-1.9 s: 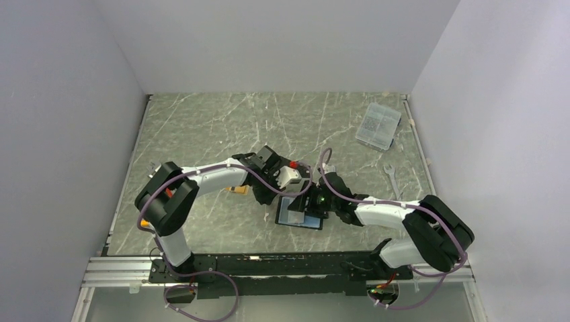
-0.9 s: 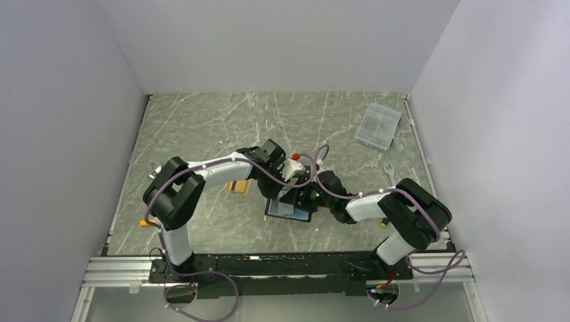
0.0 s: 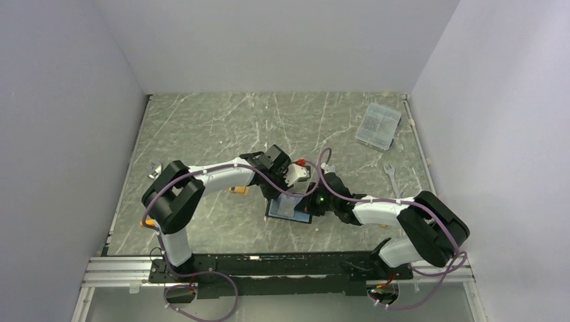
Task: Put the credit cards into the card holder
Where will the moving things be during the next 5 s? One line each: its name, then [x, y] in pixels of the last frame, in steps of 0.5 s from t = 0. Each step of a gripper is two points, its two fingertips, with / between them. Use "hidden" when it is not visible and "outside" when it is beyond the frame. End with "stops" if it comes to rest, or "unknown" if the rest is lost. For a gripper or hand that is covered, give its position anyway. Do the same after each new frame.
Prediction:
robot's left gripper: [277, 198]/[277, 198] [265, 196]/[267, 201] [264, 205]/[265, 207] [265, 205]/[265, 206] [265, 205]/[265, 206] [265, 205]/[265, 206] [265, 205]/[265, 206] [265, 205]/[265, 206] [264, 205]/[265, 208] [248, 175]/[258, 195] [209, 168]/[224, 180]
robot's right gripper: [295, 208]/[297, 208] [297, 207]/[298, 208] [296, 204]/[296, 204] [289, 207]/[289, 207] [291, 202]/[291, 202] [289, 205]/[289, 206] [287, 206]/[287, 206] [287, 206]/[287, 206] [285, 208]/[285, 208] [287, 188]/[299, 192] [274, 170]/[293, 175]

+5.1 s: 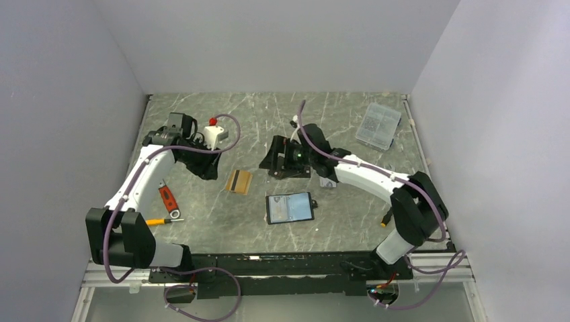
robot's left gripper: [210, 172]/[218, 177] [221, 183]/[229, 185] [226, 174]/[236, 176] [232, 177]/[237, 179] [233, 177]/[235, 178] [234, 178]/[234, 178] [235, 179]/[235, 179] [235, 179]/[235, 179] [234, 181]/[234, 181] stops
robot's right gripper: [261, 166]/[280, 169] [250, 184]/[265, 185] [247, 181]/[261, 182] [247, 180]/[258, 182] [245, 179]/[256, 181] [251, 178]/[262, 181] [239, 177]/[246, 180] [238, 182]/[245, 186] stops

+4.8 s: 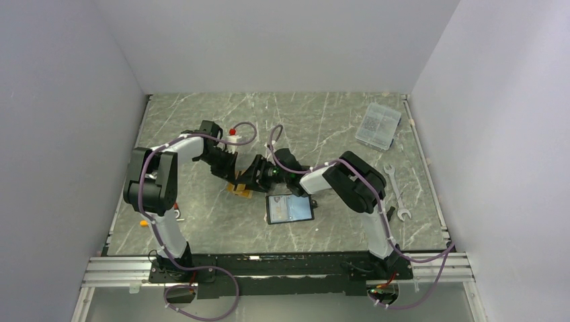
gold credit card with black stripe: [241, 183] [243, 183] [247, 177] [278, 183] [302, 194] [310, 200] [317, 206] stops
robot's left gripper: [236, 183]/[236, 183] [236, 184]/[236, 184] [215, 153]/[230, 163] [203, 148]/[223, 165] [226, 161]/[243, 181] [254, 197]/[269, 213] [262, 201]/[274, 214] [265, 192]/[275, 207] [260, 191]/[271, 209] stops
robot's right gripper: [236, 181]/[244, 187] [241, 187]/[241, 187] [242, 183]/[242, 183] [276, 188]/[277, 188] [309, 203]/[309, 203] [316, 207]/[316, 207] [315, 210]/[315, 210] [314, 217]/[314, 217] [313, 210]/[313, 210] stops

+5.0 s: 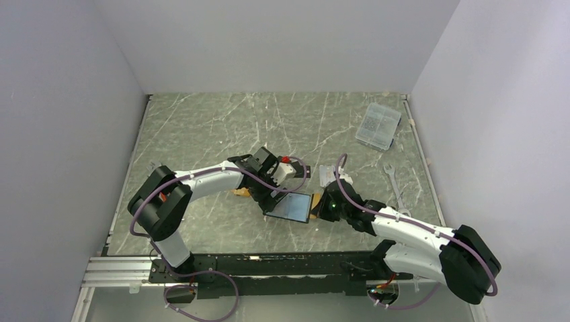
gold credit card with black stripe: [318, 205] [317, 205] [316, 204] [314, 204] [315, 204] [316, 204] [313, 205] [309, 205] [304, 205] [301, 205] [296, 201]
robot's right gripper: [313, 211]/[313, 211] [312, 209]/[312, 209] [312, 210]/[313, 210] [310, 209]/[311, 209] [309, 208]/[310, 208] [311, 208]/[311, 208] [309, 209]/[309, 209] [309, 211]/[310, 211] [300, 210]/[301, 210] [297, 210]/[298, 210] [292, 208]/[293, 208]

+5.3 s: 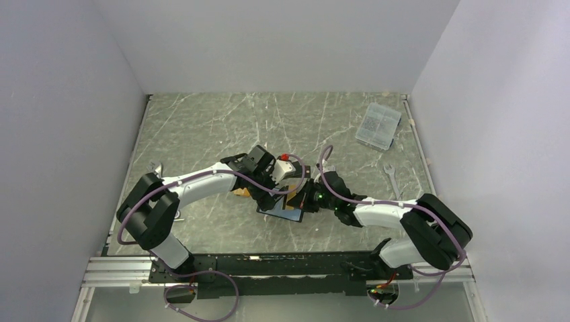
gold credit card with black stripe: [293, 197] [291, 199] [294, 191] [301, 193] [302, 203] [288, 197] [289, 204] [291, 211] [295, 214] stops
robot's left gripper: [261, 189]/[273, 208] [263, 190]/[274, 209] [264, 191]/[276, 210] [265, 191]/[276, 209] [259, 189]/[270, 205] [251, 182]/[264, 197] [258, 188]/[272, 200] [258, 189]/[272, 197] [263, 189]/[275, 195] [265, 189]/[271, 191] [270, 188]/[275, 189]
robot's right gripper: [288, 203]/[288, 203] [287, 205]/[287, 205] [285, 202]/[285, 202] [296, 199]/[296, 199] [298, 207]/[298, 207] [285, 202]/[285, 202] [282, 206]/[282, 206] [288, 214]/[288, 214] [295, 220]/[295, 220] stops

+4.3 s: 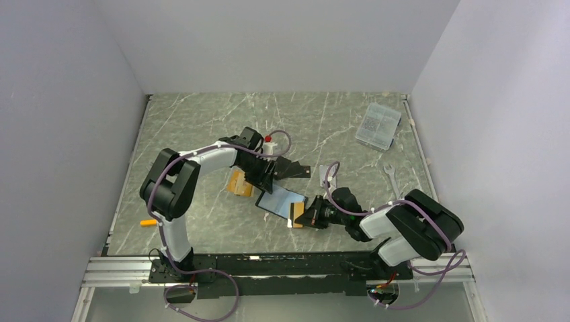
robot's left gripper: [264, 189]/[273, 193] [268, 187]/[273, 189] [272, 192]/[276, 193] [272, 198]/[273, 198] stops
robot's right gripper: [296, 220]/[296, 220] [295, 221]/[295, 221] [295, 220]/[295, 220] [300, 212]/[300, 212] [292, 211]/[292, 211] [289, 211]/[289, 211] [290, 220]/[290, 220] [291, 223]/[291, 224] [292, 220]/[292, 220] [290, 217]/[290, 217] [290, 211]/[290, 211]

